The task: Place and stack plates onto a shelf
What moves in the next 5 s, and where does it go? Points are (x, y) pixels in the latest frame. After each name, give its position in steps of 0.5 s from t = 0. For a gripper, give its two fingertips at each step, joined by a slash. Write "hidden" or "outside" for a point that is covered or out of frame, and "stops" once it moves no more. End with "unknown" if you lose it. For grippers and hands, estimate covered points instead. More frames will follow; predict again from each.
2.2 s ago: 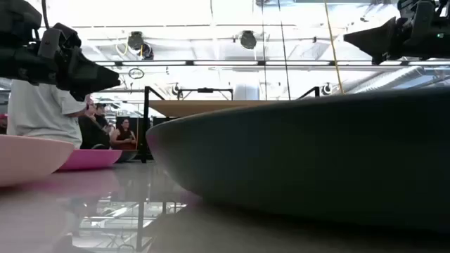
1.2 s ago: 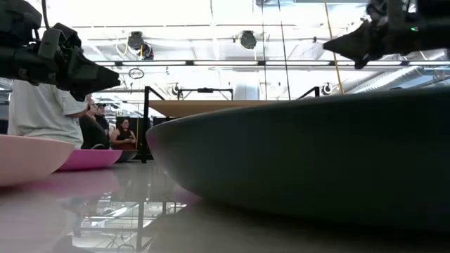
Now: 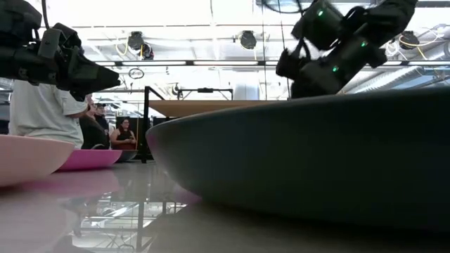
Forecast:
purple plate: hidden hidden hidden (255, 58) hidden (260, 93) stops
robot's left gripper: (121, 83)/(119, 78) (121, 83)/(119, 78) (121, 84)/(119, 78) (121, 84)/(119, 78) (121, 84)/(119, 78) (121, 83)/(119, 78) (121, 83)/(119, 78) (121, 83)/(119, 78) (122, 79)/(120, 73) (122, 50)/(119, 41) (123, 53)/(124, 45)
robot's right gripper: (272, 129)/(272, 133) (274, 153)/(275, 155) (264, 136)/(264, 136) (266, 50)/(266, 50) (278, 78)/(278, 78) (279, 98)/(279, 98) (278, 95)/(281, 96) (285, 28)/(287, 31) outside/(299, 4) outside/(306, 8) outside/(309, 5)

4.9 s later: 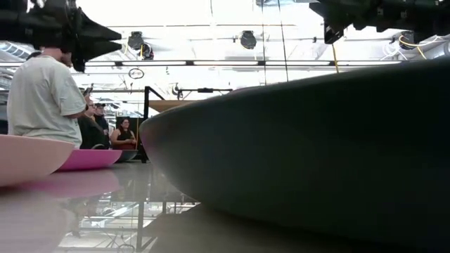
dark grey plate: (107, 156) (107, 156) (107, 156) (107, 156) (107, 156) (104, 151) (102, 98) (184, 53) (239, 70) (258, 85) (260, 89)
robot's left gripper: (124, 47)/(123, 39) (109, 110)/(112, 108) (102, 135)/(106, 137) (101, 143)/(104, 147) (97, 157)/(101, 161) (100, 154)/(100, 154) (117, 89)/(117, 89) (195, 35)/(195, 35) (245, 68)/(245, 68) (259, 77)/(259, 79) (254, 58)/(258, 61)
robot's right gripper: outside/(309, 5) outside/(309, 5) outside/(309, 6) outside/(309, 6) outside/(309, 6) outside/(309, 6) outside/(309, 7) (303, 17)/(300, 23) outside/(308, 2) outside outside

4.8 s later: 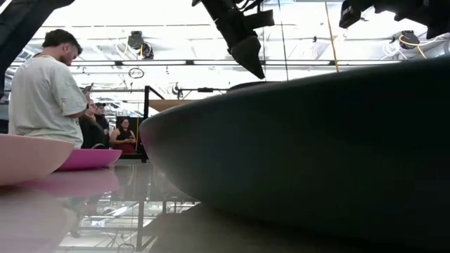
robot's left gripper: (260, 73)/(262, 76) (237, 17)/(243, 14) (202, 11)/(208, 0) (185, 38)/(190, 25) (185, 40)/(189, 27) (185, 33)/(191, 22) stops
robot's right gripper: outside outside (329, 1)/(323, 9) (318, 19)/(314, 26) (319, 35)/(317, 39) (337, 67)/(336, 69) (355, 95)/(356, 96) (373, 123)/(372, 123) (375, 138)/(376, 135) (340, 132)/(343, 131) (344, 151)/(347, 149)

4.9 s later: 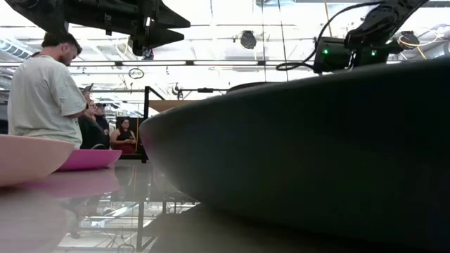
purple plate: hidden hidden hidden hidden (307, 69) (287, 75) (267, 81) (262, 84) stops
robot's left gripper: (185, 36)/(191, 24) (185, 36)/(191, 24) (185, 36)/(191, 24) (185, 38)/(191, 26) (185, 38)/(191, 26) (185, 43)/(190, 31) (185, 43)/(190, 30) (185, 41)/(189, 27) (173, 74)/(179, 62) (138, 97)/(143, 90) (94, 155)/(100, 152)
robot's right gripper: (343, 148)/(346, 146) (355, 161)/(358, 159) (354, 157)/(354, 157) (344, 113)/(344, 113) (297, 45)/(297, 45) (268, 70)/(268, 70) (269, 76)/(270, 74) (269, 30)/(271, 30) (289, 12)/(288, 16) (310, 10)/(307, 17) (312, 10)/(308, 17)

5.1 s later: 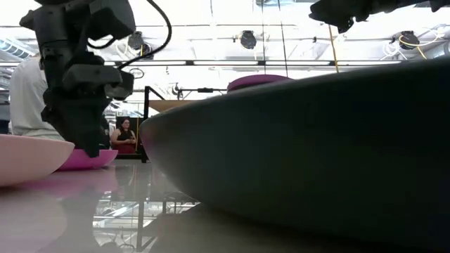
magenta plate: (72, 160) (62, 159) (144, 79) (219, 12) (253, 48) (263, 63) (264, 77) (262, 82) stops
robot's left gripper: (89, 160)/(96, 157) (64, 165)/(68, 166) (134, 70)/(134, 70) (208, 10)/(208, 10) (243, 50)/(243, 50) (254, 63)/(254, 64) (256, 56)/(256, 60) outside outside (183, 13)/(186, 1) (180, 18)/(183, 5)
robot's right gripper: (312, 10)/(308, 17) (312, 11)/(309, 17) (311, 1)/(308, 8) outside outside outside outside outside outside (316, 10)/(313, 16) (326, 57)/(323, 61)

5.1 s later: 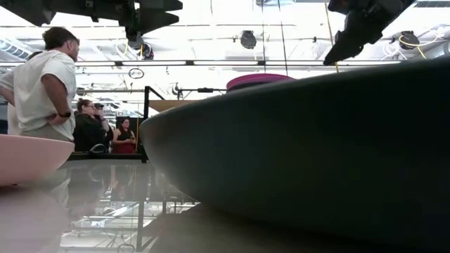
robot's right gripper: (326, 60)/(323, 65) (340, 87)/(336, 92) (347, 114)/(346, 118) (366, 132)/(367, 137) (365, 127)/(364, 133) (386, 125)/(380, 132) (407, 143)/(401, 145) (416, 166)/(410, 165) (411, 167)/(407, 165) (406, 156)/(406, 156) (357, 59)/(357, 59)

